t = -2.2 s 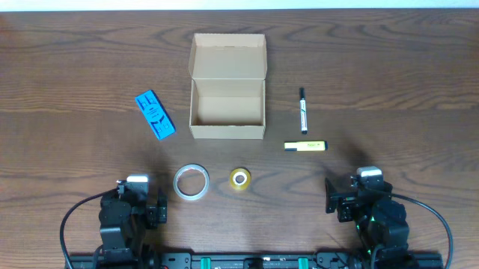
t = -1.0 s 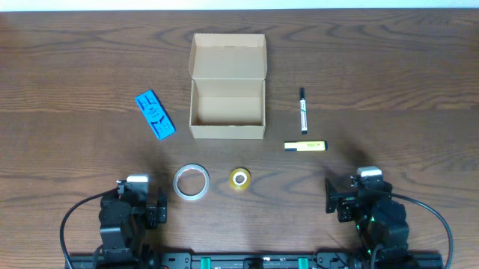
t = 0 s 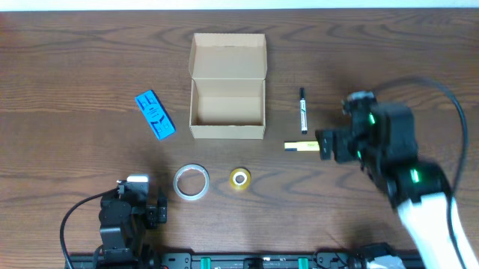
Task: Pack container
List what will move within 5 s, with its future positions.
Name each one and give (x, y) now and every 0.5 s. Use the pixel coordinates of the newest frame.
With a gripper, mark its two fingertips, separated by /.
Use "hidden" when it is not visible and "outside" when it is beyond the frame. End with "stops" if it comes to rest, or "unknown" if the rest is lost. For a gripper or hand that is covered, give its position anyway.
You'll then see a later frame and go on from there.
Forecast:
black and white marker: (303, 111) (303, 111) (303, 111) (304, 111) (304, 112) (305, 113) hidden hidden hidden (227, 113) (226, 114)
robot's right gripper: (316, 130)/(355, 124) (298, 102)/(333, 100) (289, 106)/(320, 106) (291, 111)/(315, 114) (301, 111)/(304, 112) (303, 112)/(305, 112) (265, 69)/(266, 68) (225, 102)/(226, 101) (224, 108)/(228, 102) (222, 106)/(242, 82) (288, 125)/(311, 102)

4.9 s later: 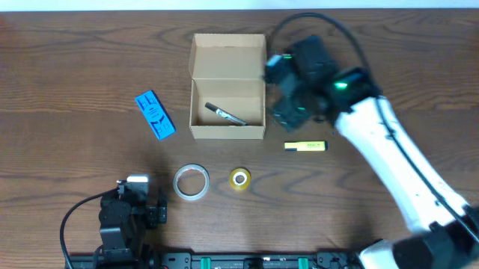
yellow highlighter: (305, 146) (305, 146) (305, 146) (305, 148) (305, 152) (308, 148) (296, 123) (252, 83) (233, 105) (236, 106) (239, 103)
robot's right gripper: (276, 116)/(299, 93) (295, 158)/(318, 132) (294, 159)/(316, 133) (295, 166)/(313, 144) (303, 161)/(311, 152) (305, 156)/(309, 153) (302, 116)/(307, 113) (246, 86)/(250, 81) (233, 110)/(235, 104) (228, 112)/(235, 95) (242, 105)/(253, 91)

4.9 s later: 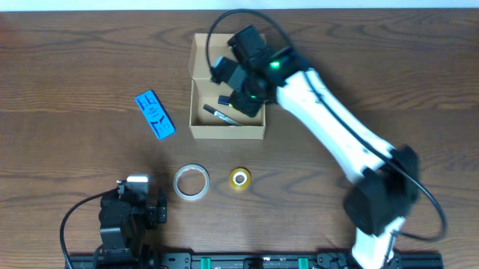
small yellow tape roll: (239, 179) (239, 179) (239, 179) (239, 179) (242, 179) (252, 182) (259, 174) (244, 122) (239, 106) (240, 114) (240, 116)
robot's right gripper: (236, 106)/(245, 92) (270, 158)/(286, 144) (247, 179)/(272, 173) (240, 177)/(264, 176) (242, 179)/(260, 179) (257, 183)/(258, 183) (266, 175)/(266, 174) (246, 101)/(246, 101) (244, 96)/(244, 96) (237, 110)/(246, 96) (235, 111)/(258, 81)

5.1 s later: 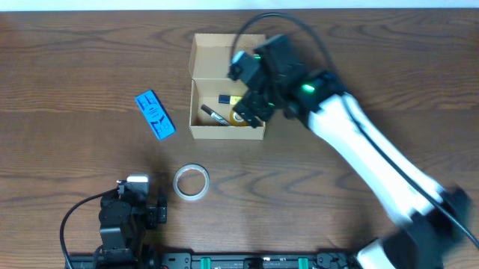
blue rectangular eraser: (155, 114) (155, 114) (155, 114) (155, 114) (155, 114) (155, 114) (155, 114) (155, 114) (155, 114) (155, 100) (154, 84)
robot's left gripper: (121, 190)/(158, 191) (121, 190)/(158, 191) (121, 189)/(158, 191) (114, 184)/(153, 178) (106, 128)/(147, 119) (122, 115)/(155, 99) (131, 104)/(155, 79) (138, 118)/(163, 97) (141, 127)/(167, 108) (148, 124)/(161, 116) (141, 99)/(155, 91)
robot's right gripper: (239, 109)/(264, 78) (282, 165)/(314, 139) (293, 186)/(326, 165) stops

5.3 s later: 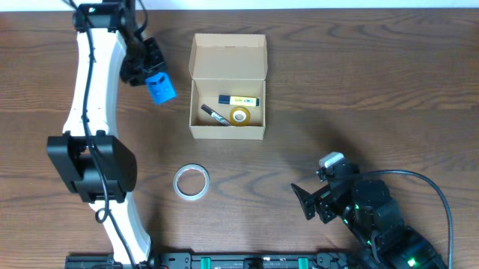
blue rectangular eraser: (154, 74) (188, 77) (205, 87) (223, 96) (231, 102) (232, 107) stops
robot's left gripper: (152, 79)/(168, 72) (206, 80)/(222, 83) (219, 73)/(231, 83) (225, 95)/(235, 104) (225, 97)/(236, 106) (223, 96)/(243, 114) (208, 92)/(235, 107) (181, 112)/(214, 122) (170, 172)/(204, 177) (167, 196)/(201, 189) (159, 200)/(191, 182)

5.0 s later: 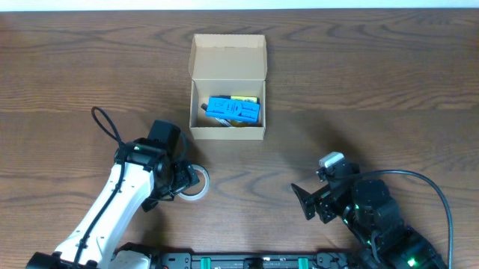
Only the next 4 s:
large clear tape ring: (191, 182) (191, 182) (191, 182) (192, 185) (200, 190) (197, 194) (212, 126) (222, 100) (225, 96)
robot's left gripper: (159, 200)/(191, 182) (162, 209)/(190, 190) (170, 207)/(193, 190) (179, 206)/(195, 196) (188, 202)/(189, 201) (184, 204)/(185, 204) (198, 132)/(198, 132) (211, 94)/(211, 94) (209, 98)/(210, 98)

